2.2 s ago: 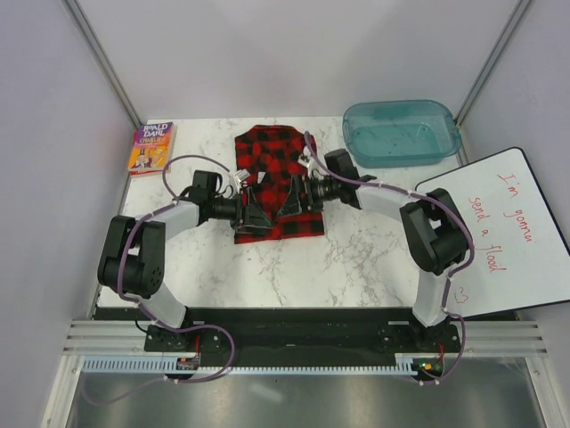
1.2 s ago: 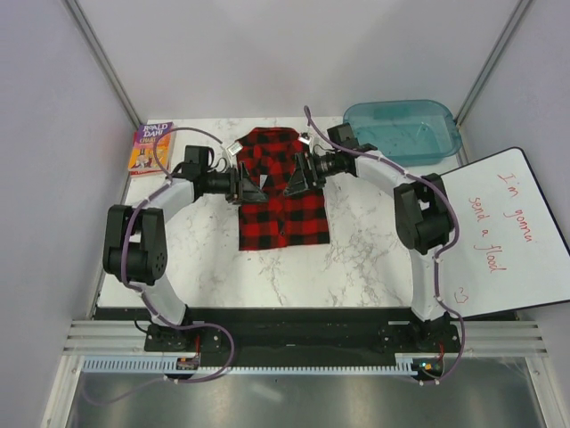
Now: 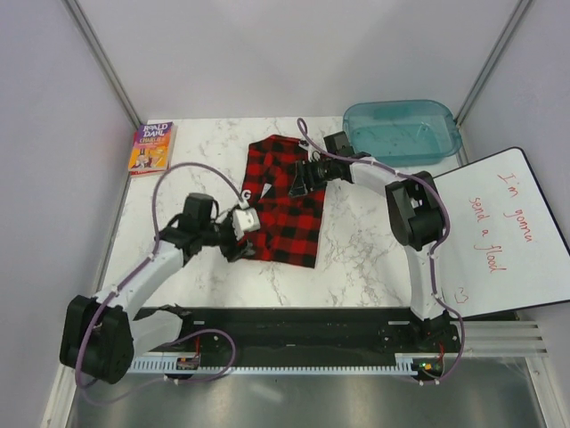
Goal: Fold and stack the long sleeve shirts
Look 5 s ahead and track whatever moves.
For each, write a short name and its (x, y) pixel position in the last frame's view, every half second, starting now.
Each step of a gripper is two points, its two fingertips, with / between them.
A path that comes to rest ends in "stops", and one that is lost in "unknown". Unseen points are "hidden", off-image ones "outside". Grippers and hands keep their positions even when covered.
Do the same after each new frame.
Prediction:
red and black plaid shirt: (283, 203) (282, 203) (280, 203) (278, 211) (280, 226) (281, 235) (281, 231) (279, 229) (276, 245) (274, 258) (275, 257)
robot's left gripper: (248, 231)/(254, 250) (265, 262)/(264, 277) (269, 260)/(269, 260) (271, 266)/(271, 266) (279, 278)/(279, 278) (284, 261)/(284, 261) (282, 213)/(282, 213) (281, 203)/(281, 203) (278, 236)/(278, 236) stops
robot's right gripper: (289, 197)/(298, 194) (276, 209)/(281, 205) (277, 211)/(279, 208) (274, 224)/(276, 222) (277, 226)/(281, 219) (285, 180)/(288, 176) (283, 189)/(284, 188) (284, 191)/(284, 191) (292, 213)/(292, 213) (290, 188)/(290, 188) (284, 213)/(284, 213)

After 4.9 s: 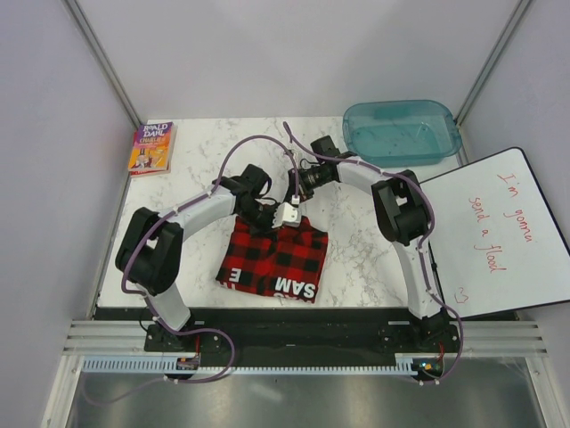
red and black plaid shirt: (274, 258) (276, 254) (277, 249) (278, 246) (280, 244) (281, 243) (281, 242) stops
robot's left gripper: (277, 240)/(277, 240) (282, 228)/(282, 228) (282, 216)/(282, 216) (285, 211)/(285, 211) (289, 209)/(289, 209) (291, 206)/(291, 206) (280, 195)/(281, 204) (266, 190)/(271, 205) (260, 209)/(260, 210) stops
robot's right gripper: (283, 208)/(283, 208) (287, 216)/(287, 216) (288, 217)/(288, 217) (288, 217)/(288, 217) (289, 217)/(289, 217) (289, 217)/(289, 217) (287, 202)/(289, 201) (308, 179)/(314, 176) (331, 222)/(333, 222) (327, 237)/(329, 238) (320, 236)/(323, 238)

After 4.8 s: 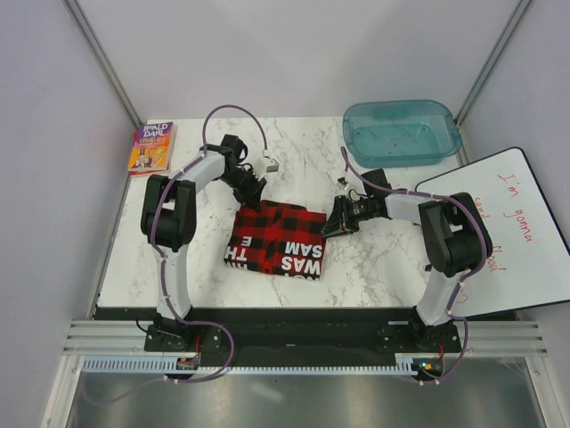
robot's left gripper: (259, 209)/(260, 211) (259, 210)/(260, 211) (259, 210)/(260, 212) (259, 210)/(260, 212) (258, 211)/(260, 213) (257, 212)/(257, 212) (256, 210)/(256, 210) (258, 199)/(258, 199) (252, 216)/(252, 216) (251, 196)/(264, 206) (262, 206)/(270, 212)
robot's right gripper: (321, 235)/(323, 236) (319, 240)/(323, 241) (320, 244)/(324, 245) (317, 243)/(321, 245) (319, 243)/(319, 243) (326, 243)/(326, 243) (325, 235)/(325, 235) (329, 218)/(329, 218) (329, 204)/(332, 204) (308, 213)/(310, 212) (307, 210)/(308, 209)

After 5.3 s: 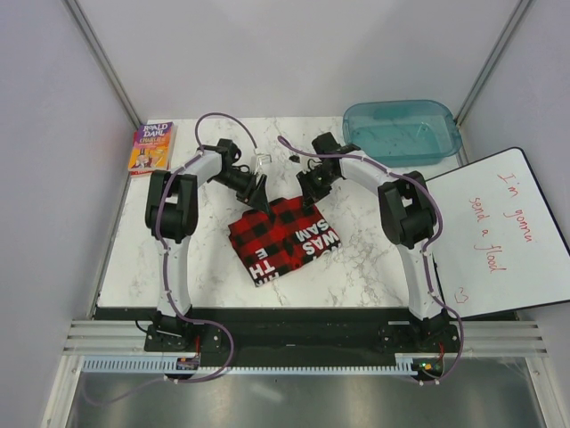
red and black plaid shirt: (283, 240) (284, 240) (273, 214) (262, 183) (280, 213) (278, 219) (276, 222) (282, 241) (278, 234) (262, 226) (262, 227)
robot's left gripper: (265, 211)/(271, 214) (270, 217)/(274, 216) (263, 194)/(263, 194) (251, 147)/(251, 147) (288, 232)/(293, 245) (284, 179)/(290, 187) (252, 223)/(252, 223) (258, 201)/(268, 204) (212, 201)/(227, 198) (210, 208)/(221, 205) (220, 225)/(220, 225)
robot's right gripper: (305, 207)/(306, 206) (303, 206)/(304, 205) (296, 194)/(306, 190) (317, 158)/(336, 157) (324, 188)/(342, 190) (324, 198)/(340, 196) (325, 212)/(332, 210) (320, 216)/(328, 214) (294, 202)/(294, 202) (271, 173)/(277, 161) (301, 216)/(306, 212)

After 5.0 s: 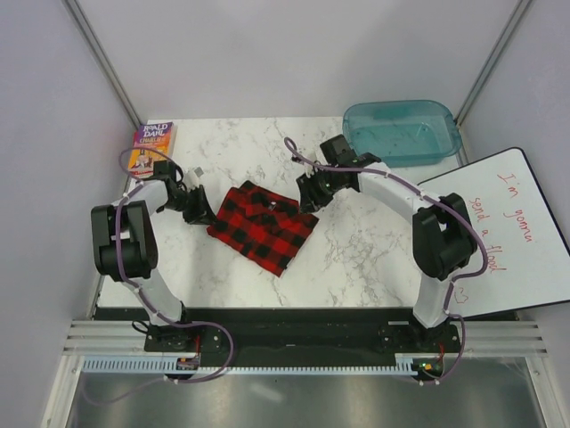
red and black plaid shirt: (262, 226) (266, 228) (266, 224) (266, 224) (266, 224) (266, 224) (266, 225) (271, 220) (265, 216) (255, 194) (248, 160)
robot's left gripper: (219, 223)/(219, 223) (223, 236)/(225, 235) (212, 207)/(221, 204) (226, 206)/(227, 206) (224, 210)/(226, 210) (218, 195)/(233, 197) (246, 250)/(256, 241) (236, 209)/(257, 216) (262, 228)/(287, 238) (222, 185)/(243, 192) (230, 162)/(247, 173)
robot's right gripper: (300, 212)/(305, 207) (305, 204)/(309, 201) (305, 193)/(312, 189) (303, 205)/(311, 201) (312, 205)/(312, 205) (306, 199)/(315, 193) (294, 247)/(302, 246) (304, 229)/(317, 227) (318, 209)/(338, 204) (335, 192)/(355, 189) (337, 189)/(358, 187)

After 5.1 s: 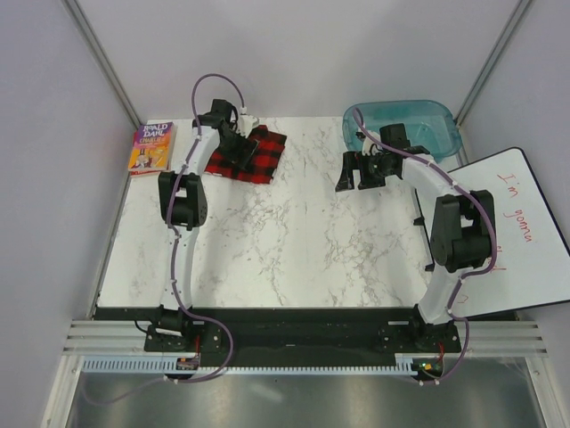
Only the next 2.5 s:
red and black plaid shirt: (247, 154) (248, 150) (247, 150) (247, 148) (247, 143) (248, 140)
robot's left gripper: (233, 159)/(251, 170) (236, 151)/(257, 157) (222, 188)/(247, 193) (232, 183)/(257, 184) (244, 168)/(268, 169) (249, 164)/(273, 170)
robot's right gripper: (337, 189)/(358, 187) (337, 189)/(357, 187) (337, 189)/(357, 188) (340, 188)/(361, 186) (346, 185)/(367, 184) (346, 181)/(367, 180)

